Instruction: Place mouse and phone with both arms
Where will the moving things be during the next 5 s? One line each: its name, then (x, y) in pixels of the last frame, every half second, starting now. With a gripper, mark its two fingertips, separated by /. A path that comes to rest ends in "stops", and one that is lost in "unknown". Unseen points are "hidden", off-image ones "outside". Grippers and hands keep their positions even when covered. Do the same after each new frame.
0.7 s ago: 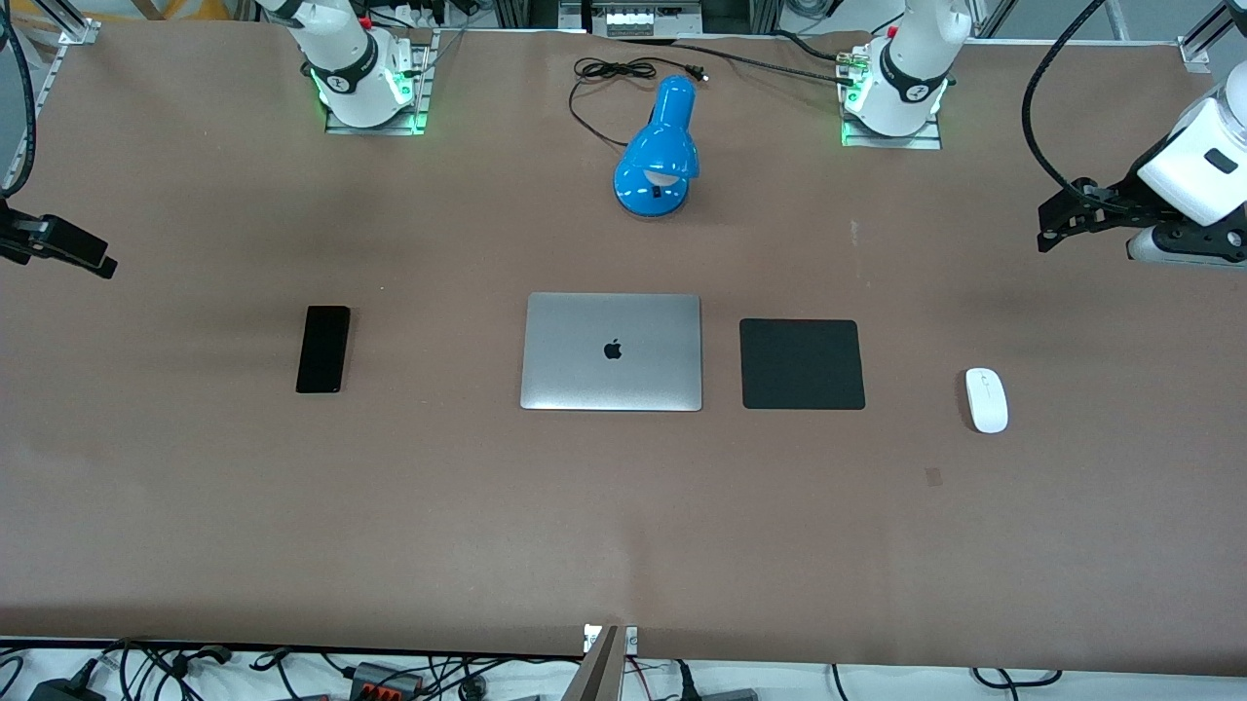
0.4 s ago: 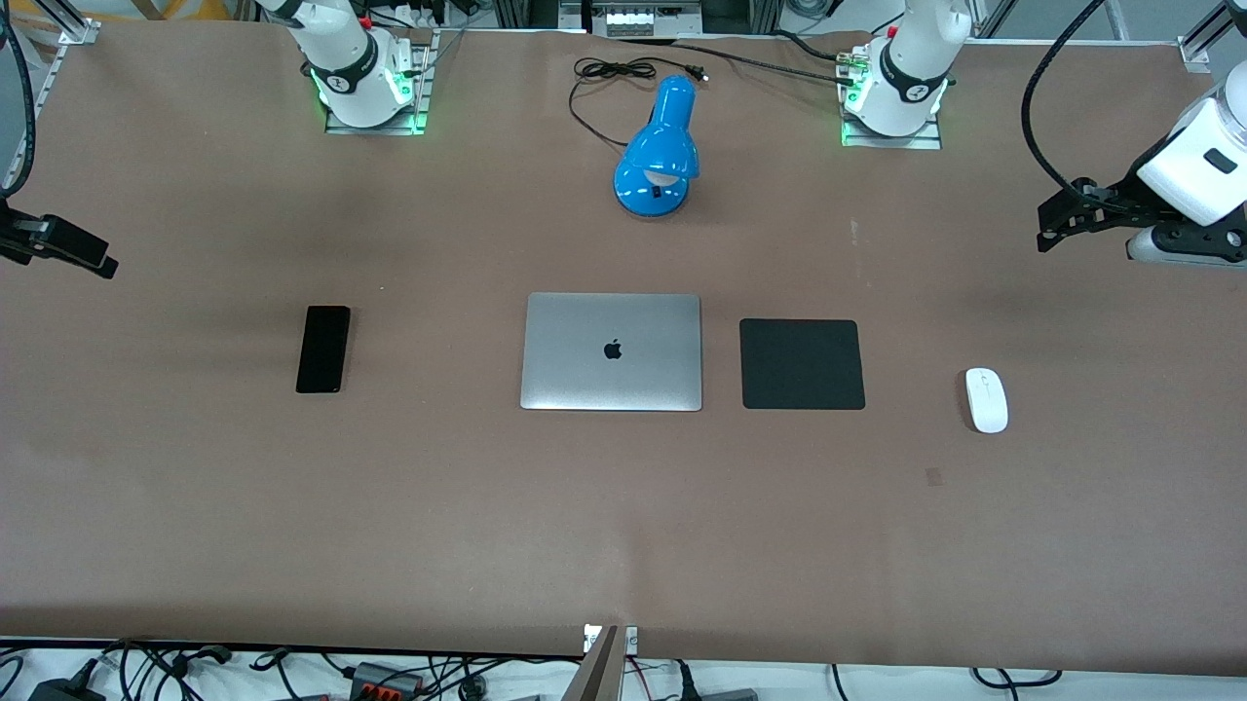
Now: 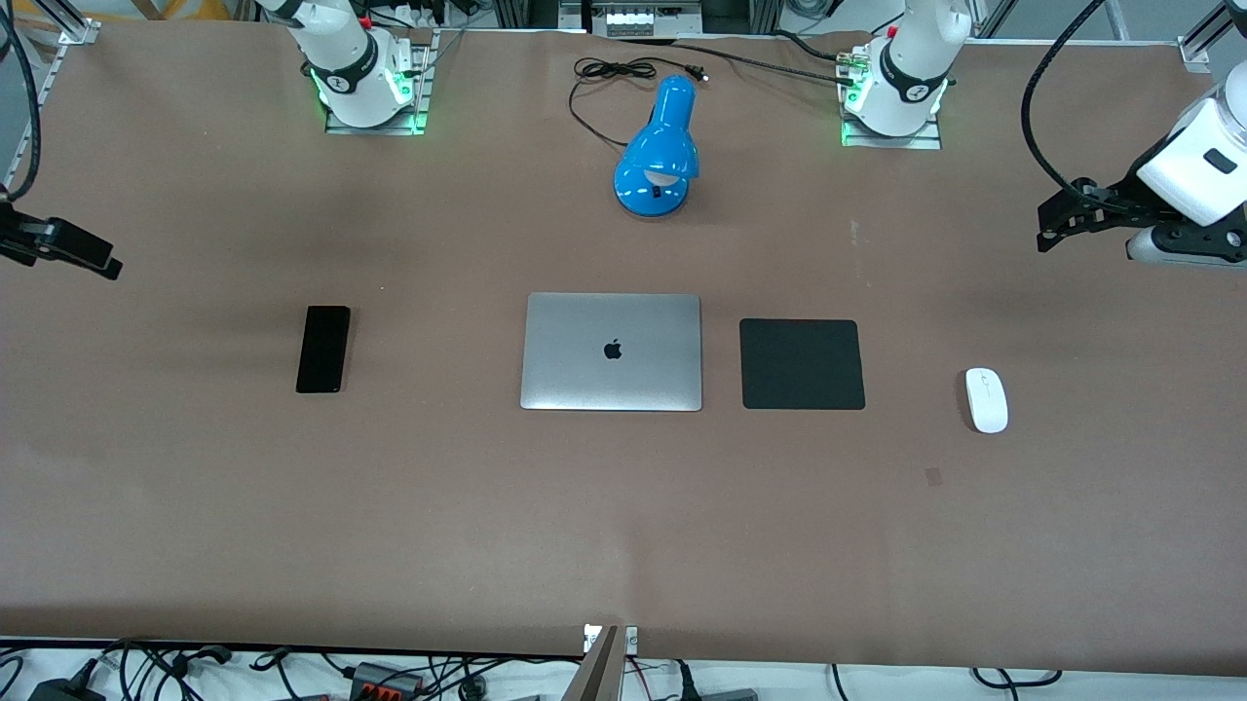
black phone: (323, 349) (323, 349) (323, 349) (323, 349) (323, 349) (323, 349) (323, 349) (323, 349) (323, 349) (323, 349) (362, 354)
white computer mouse: (986, 399) (986, 399) (986, 399) (986, 399) (986, 399) (986, 399) (993, 390) (1004, 376) (1016, 362) (888, 342) (831, 343)
robot's left gripper: (1042, 246)/(1123, 253) (1035, 245)/(1112, 250) (1022, 310)/(1089, 312) (1006, 399)/(1063, 402) (967, 406)/(1019, 410) (963, 407)/(1007, 410) (971, 411)/(1005, 413) (1005, 404)/(1042, 407) (996, 373)/(1039, 376) (846, 348)/(886, 348) (803, 360)/(838, 358)
robot's right gripper: (40, 260)/(115, 272) (148, 322)/(211, 331) (234, 352)/(286, 363) (289, 353)/(337, 364) (301, 350)/(350, 355) (293, 348)/(342, 349) (292, 347)/(340, 349) (291, 345)/(339, 347) (296, 345)/(344, 348) (299, 346)/(345, 349) (313, 353)/(352, 355)

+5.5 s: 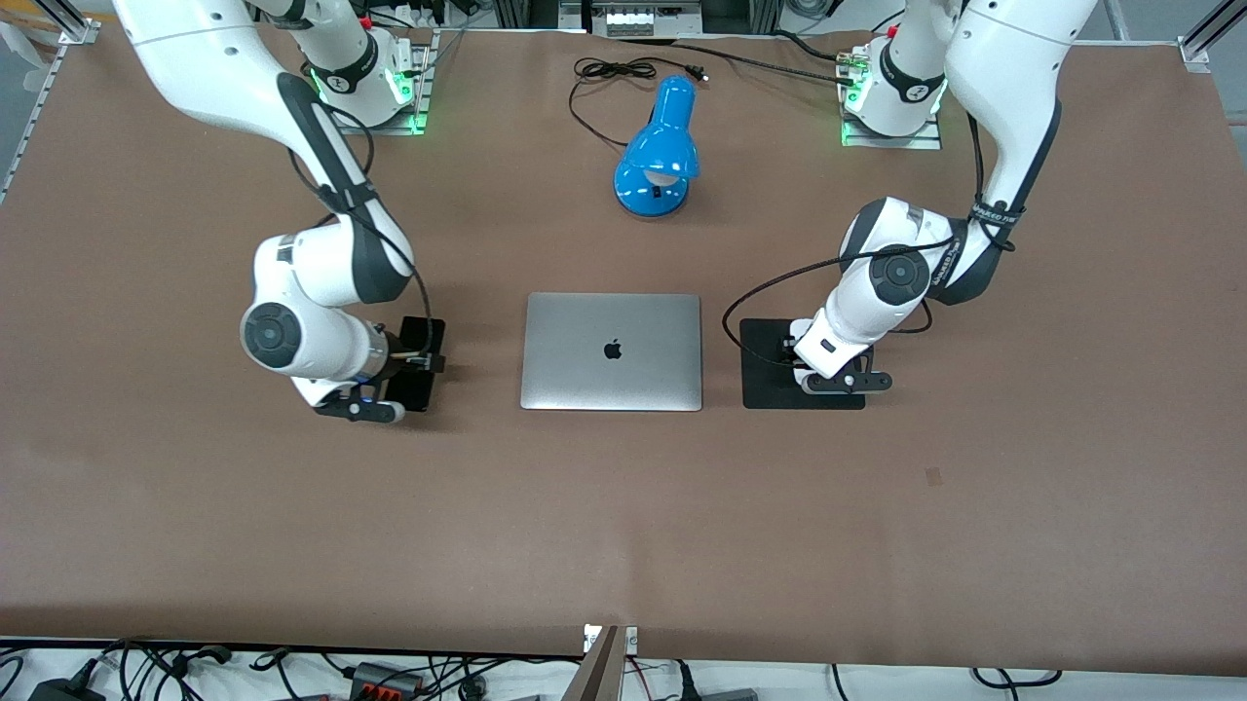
black phone: (417, 362) (449, 364) (460, 362) stops
robot's left gripper: (789, 361)/(821, 361) (788, 369)/(820, 370) (790, 370)/(823, 372) (783, 370)/(833, 372) (821, 360)/(879, 358) (899, 313)/(972, 315) (1012, 281)/(1093, 288) (997, 270)/(1072, 279) (1019, 271)/(1095, 274) (1026, 258)/(1104, 261) (1020, 255)/(1099, 258)
robot's right gripper: (395, 361)/(435, 365) (430, 361)/(468, 364) (443, 359)/(482, 360) (421, 383)/(471, 385) (299, 392)/(355, 403) (157, 348)/(222, 369) (55, 285)/(129, 314) (36, 236)/(111, 258) (28, 240)/(106, 249) stops

